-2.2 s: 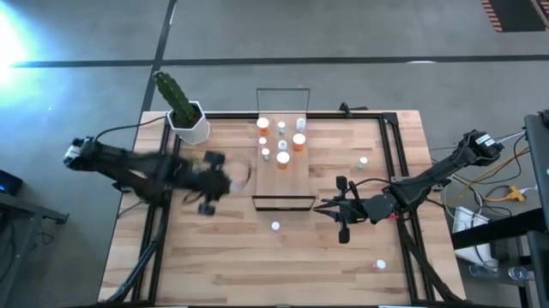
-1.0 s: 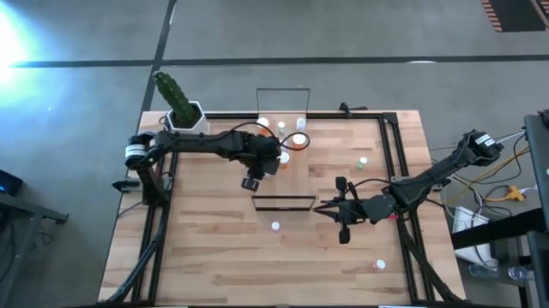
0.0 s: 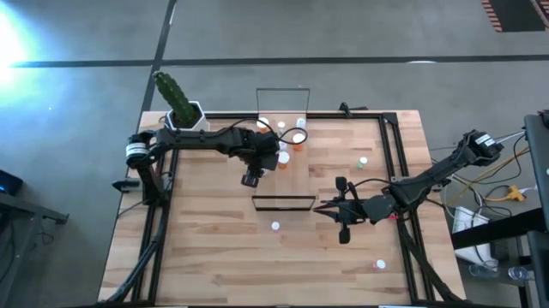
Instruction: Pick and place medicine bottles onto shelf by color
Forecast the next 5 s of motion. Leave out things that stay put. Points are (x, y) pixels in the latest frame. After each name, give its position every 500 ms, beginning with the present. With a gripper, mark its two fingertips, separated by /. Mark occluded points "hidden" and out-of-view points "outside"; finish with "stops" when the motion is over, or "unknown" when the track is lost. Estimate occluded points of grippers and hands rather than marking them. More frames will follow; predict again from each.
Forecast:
pink medicine bottle: (275, 227) (275, 227) (275, 227) (275, 227) hidden hidden hidden hidden (307, 196) (302, 172) (292, 172)
robot's left gripper: (266, 163)/(264, 171) (266, 163)/(263, 172) (268, 154)/(264, 168) (250, 174)/(247, 184) (228, 196)/(228, 198) (225, 197)/(224, 199) (227, 198)/(227, 200) stops
robot's right gripper: (314, 210)/(314, 210) (314, 210)/(314, 210) (314, 210)/(314, 210) (307, 221)/(307, 221) (282, 250)/(282, 240) (273, 233)/(274, 221) (275, 230)/(277, 221) (275, 237)/(275, 232) (306, 197)/(307, 192) (301, 174)/(302, 171) (287, 174)/(288, 171)

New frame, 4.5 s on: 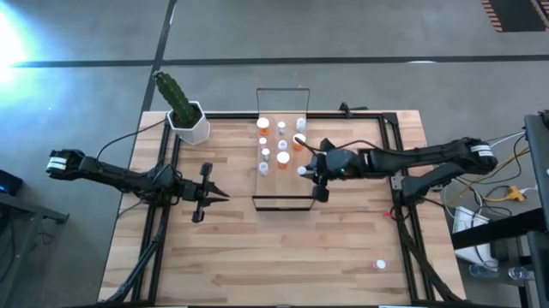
pink medicine bottle: (302, 172) (292, 172) (289, 171) (289, 170) (279, 172) stops
robot's right gripper: (301, 174)/(302, 171) (287, 174)/(288, 171) (291, 165)/(291, 162) (288, 174)/(288, 170) (277, 173)/(277, 170) (276, 173)/(276, 169) (277, 176)/(277, 170) (278, 177)/(277, 170) (285, 179)/(284, 170) (328, 188)/(331, 180) (353, 221)/(356, 214)

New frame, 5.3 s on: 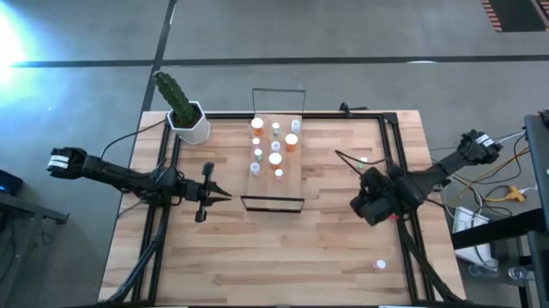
robot's right gripper: (361, 191)/(367, 185) (360, 232)/(368, 224) (380, 270)/(389, 262) (378, 270)/(387, 263) (378, 269)/(386, 262) (374, 265)/(378, 261) (335, 204)/(339, 199) (300, 161)/(303, 156) (289, 158)/(291, 153) (291, 161)/(294, 155) (290, 158)/(293, 149)

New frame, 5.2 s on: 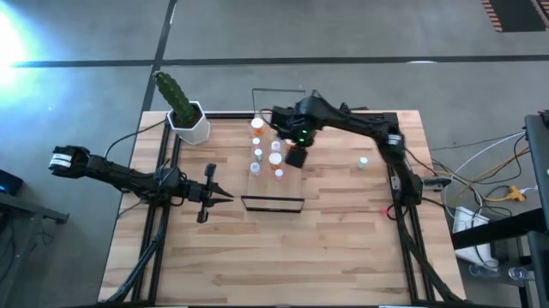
robot's right gripper: (299, 155)/(303, 145) (334, 154)/(335, 154) (351, 151)/(351, 151) (360, 158)/(369, 153) (360, 162)/(369, 158) (360, 161)/(365, 159) (332, 166)/(336, 162) (296, 174)/(297, 168) (291, 171)/(293, 166) (296, 170)/(300, 166) (295, 170)/(300, 166)

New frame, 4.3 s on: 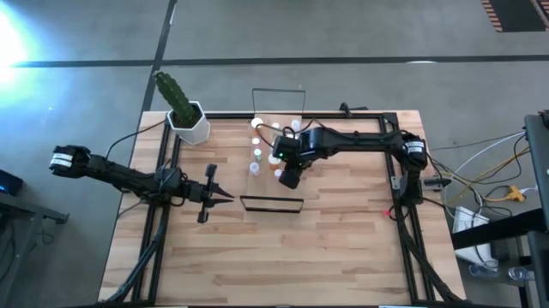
robot's left gripper: (234, 198)/(234, 200) (234, 198)/(234, 200) (234, 198)/(234, 200) (234, 198)/(234, 200) (234, 198)/(234, 200) (234, 198)/(234, 200) (234, 198)/(234, 200) (234, 198)/(234, 200) (234, 196)/(233, 197) (231, 192)/(230, 193) (223, 187)/(223, 188)
robot's right gripper: (291, 168)/(294, 163) (297, 169)/(301, 166) (294, 164)/(298, 161) (296, 164)/(297, 159) (299, 173)/(299, 167) (291, 175)/(291, 168) (291, 175)/(291, 168) (289, 176)/(289, 166) (291, 166)/(291, 161) (310, 167)/(310, 167) (336, 168)/(336, 167)

